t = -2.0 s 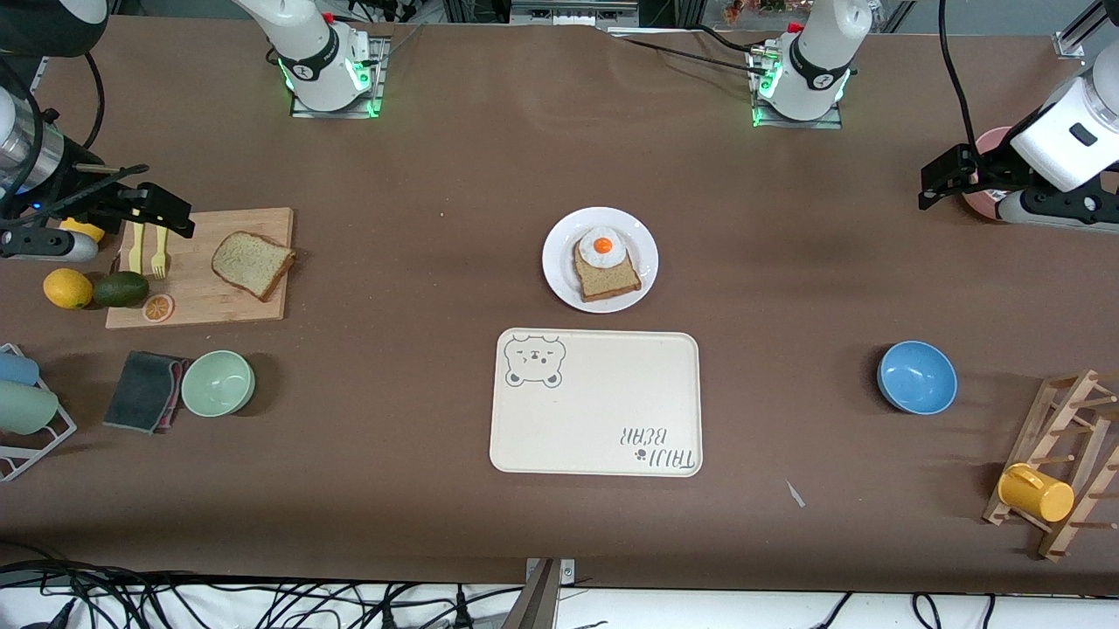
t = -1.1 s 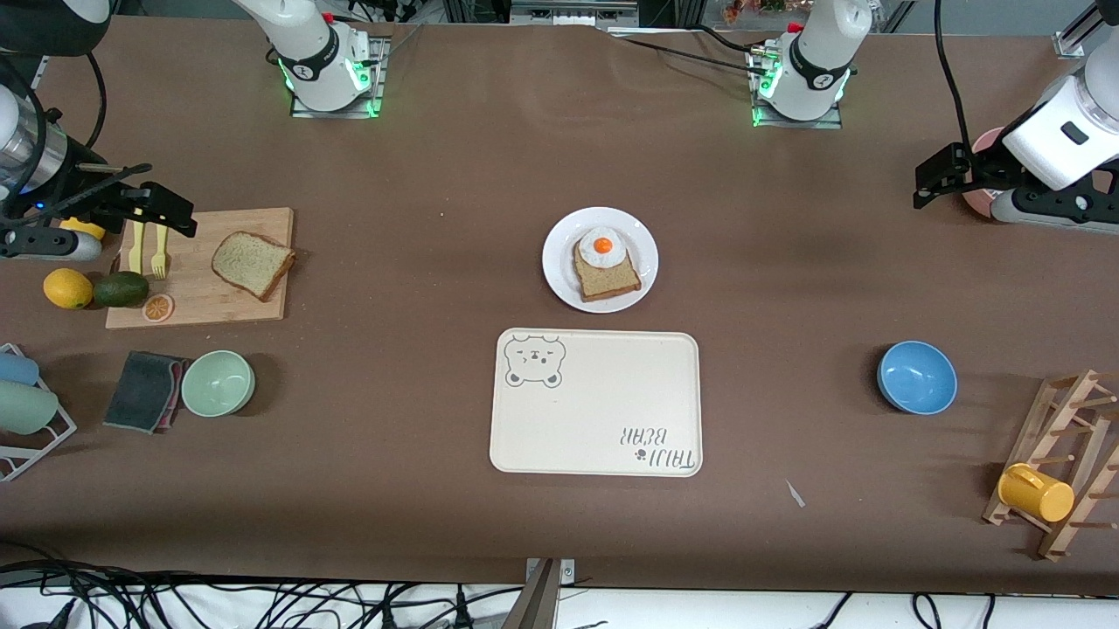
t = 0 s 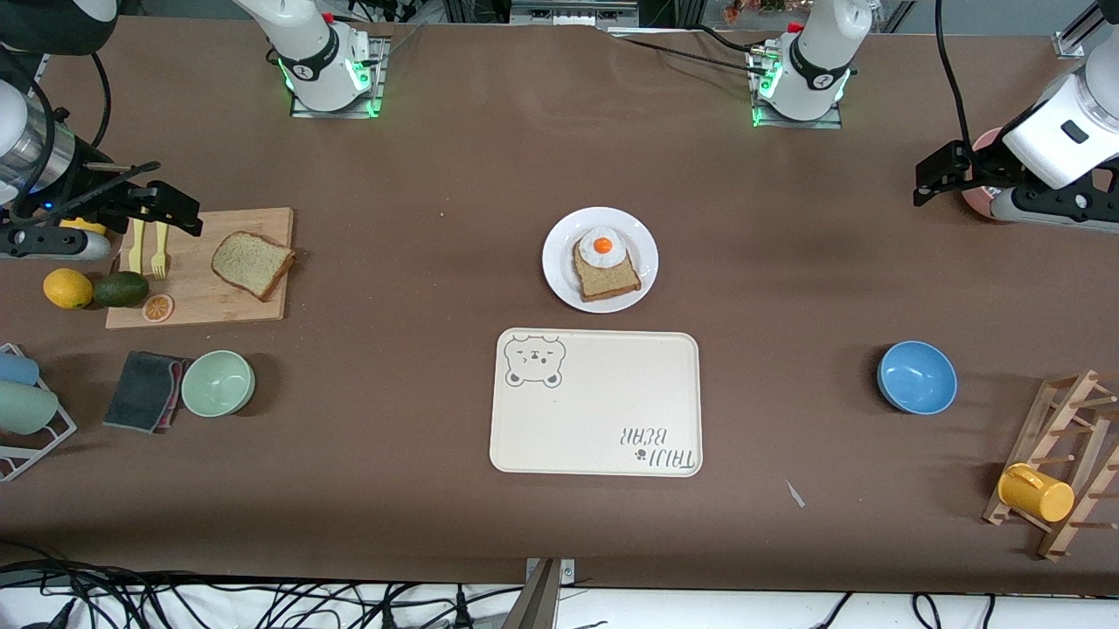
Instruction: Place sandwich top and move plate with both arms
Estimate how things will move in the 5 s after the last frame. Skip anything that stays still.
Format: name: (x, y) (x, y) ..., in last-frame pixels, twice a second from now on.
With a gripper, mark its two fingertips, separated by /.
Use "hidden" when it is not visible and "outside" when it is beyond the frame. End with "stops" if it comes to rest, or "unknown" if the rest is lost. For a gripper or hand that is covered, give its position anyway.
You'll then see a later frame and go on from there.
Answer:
robot's right gripper: (129, 227)/(196, 230) (156, 233)/(223, 233) (219, 249)/(283, 250) (227, 249)/(290, 249) (256, 275)/(314, 274) (254, 267)/(308, 270) (248, 258)/(298, 265) (259, 256)/(305, 265) (261, 257)/(299, 264) (264, 257)/(297, 263) (271, 261)/(278, 263)

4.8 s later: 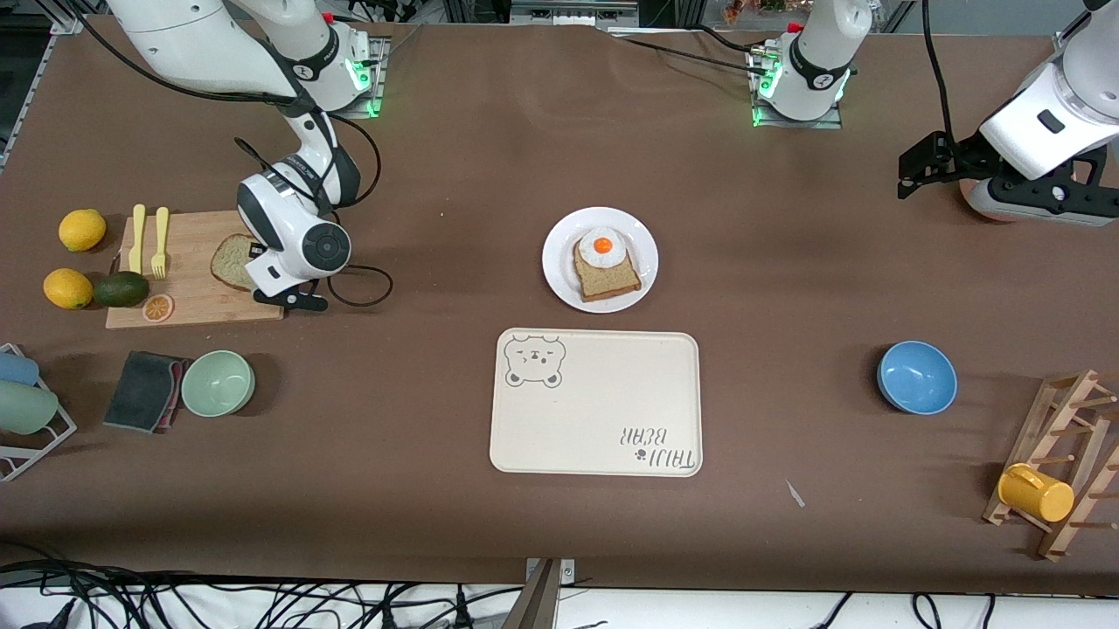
plain top bread slice: (250, 266) (259, 274) (368, 268) (476, 258) (562, 245) (597, 253) stops
robot's left gripper: (902, 194)/(973, 205) (903, 194)/(973, 205) (904, 194)/(974, 205) (905, 194)/(976, 205) (906, 195)/(977, 205) (911, 195)/(981, 205) (911, 195)/(981, 205) (911, 195)/(981, 205) (918, 197)/(988, 205) (911, 195)/(982, 205) (879, 229)/(943, 239)
robot's right gripper: (271, 259)/(286, 262) (269, 267)/(277, 269) (392, 249)/(398, 250) (488, 230)/(494, 230) (581, 219)/(586, 219) (610, 226)/(615, 226) (608, 228)/(613, 228) (596, 235)/(616, 235) (576, 234)/(628, 238) (434, 246)/(495, 245) (274, 221)/(337, 226)

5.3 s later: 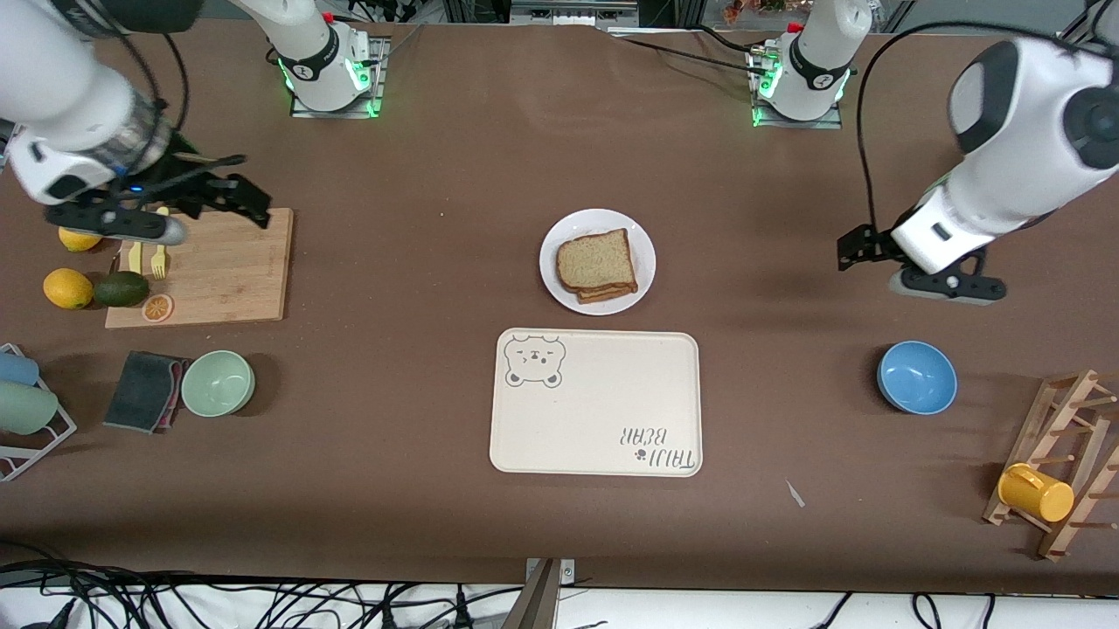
robot's left gripper: (840, 267)/(896, 275) (789, 270)/(839, 280) (721, 286)/(764, 294) (658, 284)/(693, 287) (643, 275)/(671, 283) (647, 263)/(673, 274) (632, 253)/(653, 261) (636, 250)/(651, 256) (624, 245)/(638, 251) stops
robot's right gripper: (197, 214)/(260, 224) (102, 211)/(161, 229) (112, 219)/(172, 235) (112, 220)/(179, 228) (112, 222)/(179, 227) (114, 224)/(186, 226) (119, 224)/(191, 226) (111, 219)/(183, 222) (92, 216)/(164, 221) stops

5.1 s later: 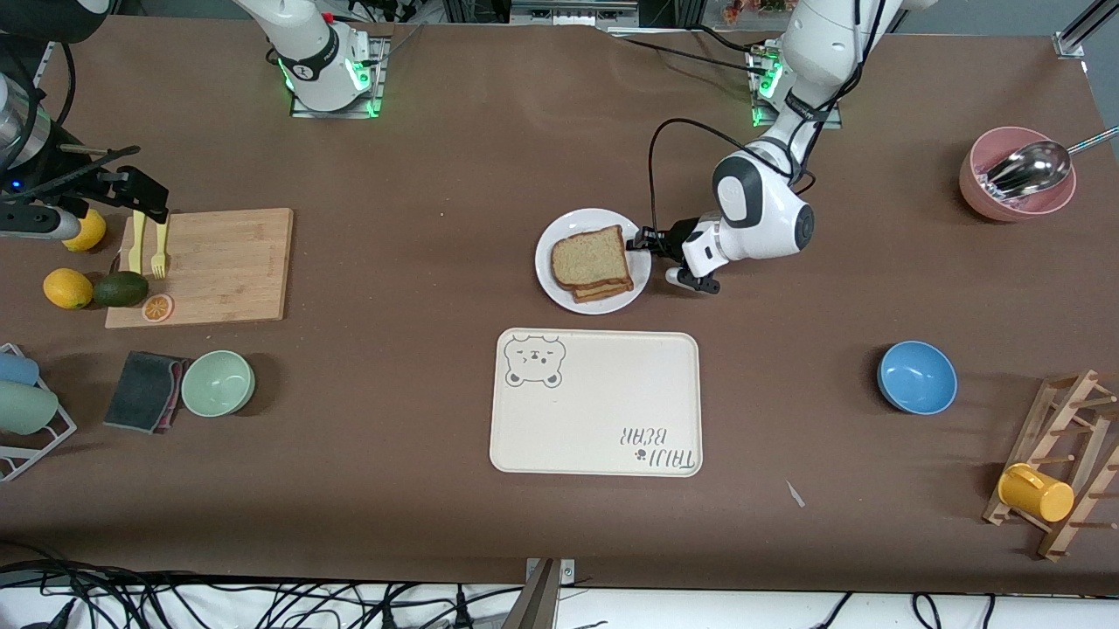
plain top bread slice: (589, 257) (587, 257) (585, 258) (584, 266) (584, 286) (585, 318) (593, 390) (600, 406) stops
white round plate: (593, 260) (591, 260) (591, 261) (591, 268) (590, 288) (589, 319) (596, 388) (602, 404) stops
bottom bread slice: (598, 269) (596, 269) (594, 270) (591, 279) (591, 298) (592, 330) (603, 402) (609, 418) stops
robot's left gripper: (627, 247)/(632, 249) (627, 247)/(630, 248) (627, 250)/(630, 251) (629, 257)/(632, 258) (627, 261)/(628, 262) (631, 307)/(632, 308) (637, 373)/(639, 373) (640, 380)/(641, 380) (641, 383)/(648, 382) (670, 371)/(688, 368) (734, 294)/(758, 305)
robot's right gripper: (89, 212)/(161, 218) (110, 213)/(178, 216) (123, 215)/(188, 217) (124, 222)/(189, 224) (117, 222)/(181, 225) (100, 221)/(164, 226) (104, 223)/(168, 228) (103, 227)/(167, 232) (92, 236)/(157, 240) (94, 231)/(160, 236) (98, 229)/(165, 233)

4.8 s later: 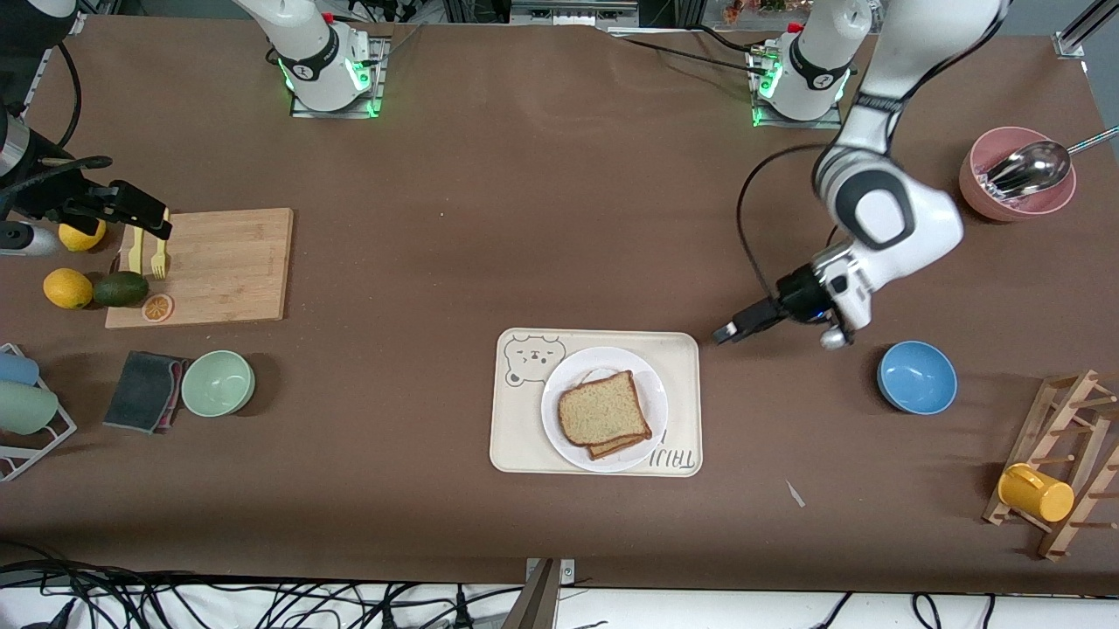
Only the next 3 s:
robot's left gripper: (713, 341)/(728, 340) (766, 265)/(803, 284) (846, 212)/(899, 237) (926, 170)/(991, 195) (947, 167)/(1013, 187) (942, 189)/(1011, 196) (933, 186)/(1002, 191)

